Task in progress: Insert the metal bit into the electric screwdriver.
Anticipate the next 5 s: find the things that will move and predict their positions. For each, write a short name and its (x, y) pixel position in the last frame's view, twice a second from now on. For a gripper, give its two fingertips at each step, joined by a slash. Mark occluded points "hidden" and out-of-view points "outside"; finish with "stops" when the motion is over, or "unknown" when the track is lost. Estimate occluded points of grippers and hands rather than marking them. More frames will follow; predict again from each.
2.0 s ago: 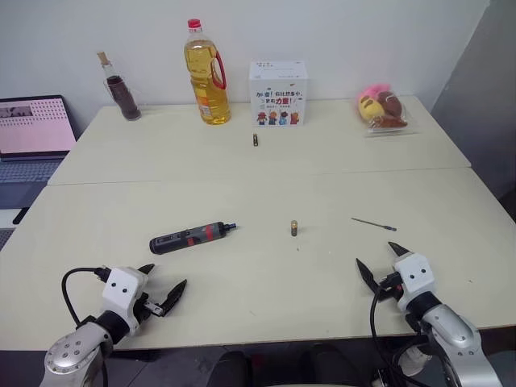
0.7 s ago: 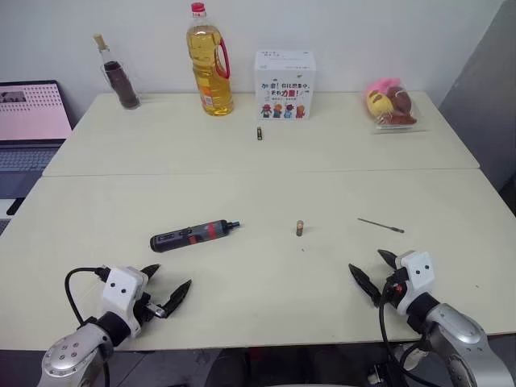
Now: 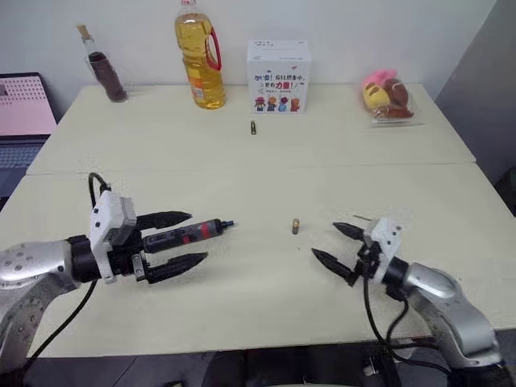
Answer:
black and gold battery: (296, 227) (295, 226) (294, 225) (292, 224) (320, 203) (366, 173) (372, 162) (367, 167) (369, 171) (362, 173) (355, 175)
left gripper: (192, 216)/(208, 254) (215, 214)/(227, 256) (215, 213)/(228, 254) (215, 212)/(229, 252) (225, 199)/(240, 238) (242, 179)/(259, 217) (246, 170)/(263, 207) (226, 178)/(242, 213) (184, 202)/(195, 232) (210, 201)/(213, 231) (214, 203)/(213, 233)
right gripper: (311, 248)/(332, 223) (288, 244)/(307, 221) (288, 236)/(301, 221) (289, 229)/(295, 221) (317, 207)/(323, 201) (362, 176)/(369, 171) (369, 164)/(376, 158) (350, 176)/(360, 162) (308, 239)/(323, 210) (308, 245)/(326, 217) (305, 244)/(324, 216)

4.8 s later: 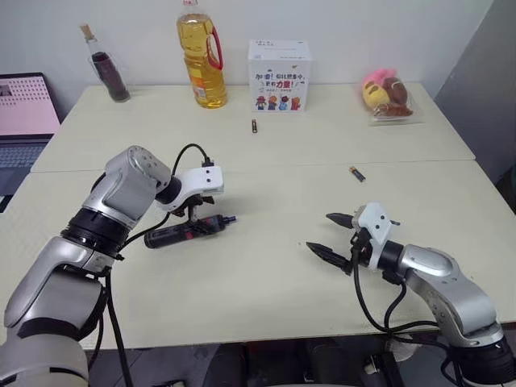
black and red electric screwdriver: (188, 231) (188, 231) (191, 229) (196, 228) (211, 216) (236, 197) (262, 181) (271, 195) (277, 207) stops
black and gold battery: (357, 174) (352, 176) (348, 180) (346, 184) (341, 186) (333, 188) (324, 191) (314, 195) (304, 198) (294, 202) (288, 208)
left gripper: (214, 201)/(212, 231) (214, 207)/(215, 237) (216, 208)/(220, 238) (222, 212)/(225, 233) (237, 195)/(239, 211) (253, 169)/(260, 185) (262, 155)/(279, 165) (272, 170)/(288, 182) (277, 183)/(293, 196) (272, 186)/(289, 199) (273, 187)/(289, 199)
right gripper: (306, 243)/(326, 215) (302, 245)/(322, 218) (299, 245)/(320, 218) (298, 246)/(318, 219) (312, 245)/(332, 218) (346, 235)/(366, 206) (375, 221)/(394, 192) (377, 223)/(393, 195) (377, 226)/(390, 198) (360, 227)/(369, 199) (364, 217)/(368, 209)

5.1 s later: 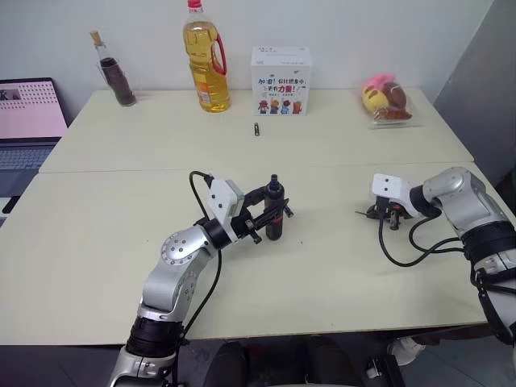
thin metal bit: (378, 216) (378, 214) (334, 165) (311, 158) (289, 152) (273, 153) (277, 151) (281, 150) (279, 148) (278, 150) (277, 154)
black and gold battery: (286, 209) (279, 214) hidden hidden hidden (253, 225) stops
left gripper: (273, 187)/(289, 199) (272, 188)/(289, 201) (266, 188)/(282, 200) (267, 188)/(283, 201) (268, 188)/(284, 201) (269, 189)/(286, 204) (270, 191)/(286, 206) (271, 193)/(286, 209) stops
right gripper: (365, 215)/(368, 211) (364, 213)/(367, 209) (336, 161)/(339, 156) (314, 154)/(316, 148) (291, 146)/(293, 139) (274, 146)/(276, 139) (278, 144)/(280, 138) (281, 143)/(284, 137) (281, 141)/(283, 136) (279, 144)/(281, 138) (277, 147)/(280, 141)

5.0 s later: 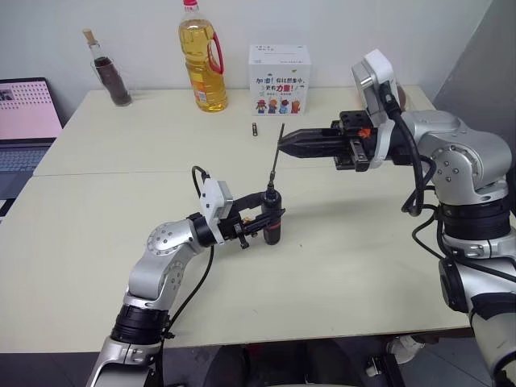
right gripper: (277, 147)/(280, 141) (278, 149)/(280, 143) (278, 151)/(280, 145) (276, 152)/(278, 147) (274, 154)/(276, 148) (274, 153)/(276, 147) (280, 150)/(282, 144) (281, 152)/(282, 146) (279, 156)/(280, 149) stops

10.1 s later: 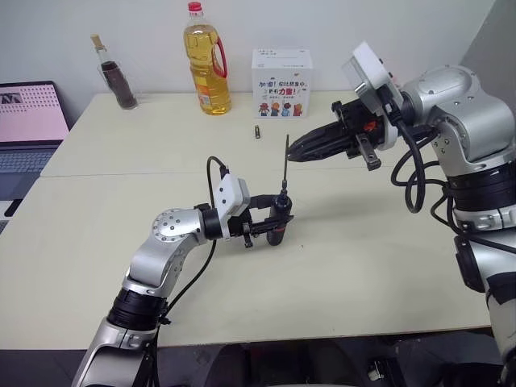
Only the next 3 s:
black and red electric screwdriver: (279, 219) (281, 219) (279, 218) (275, 215) (245, 206) (216, 197) (206, 199)
thin metal bit: (286, 163) (296, 171) (288, 170) (277, 164) (264, 159) (250, 154) (258, 178)
black and gold battery: (253, 227) (253, 227) (253, 228) (252, 228) (248, 227) (245, 226) (242, 225)
left gripper: (281, 198)/(294, 216) (285, 199)/(297, 218) (281, 198)/(294, 216) (276, 195)/(289, 212) (252, 186)/(263, 203) (229, 177)/(236, 193) (208, 185)/(212, 202)
right gripper: (287, 159)/(287, 152) (293, 160)/(291, 154) (314, 139)/(313, 134) (337, 131)/(337, 127) (317, 161)/(317, 157) (298, 191)/(298, 187) (286, 209)/(286, 205)

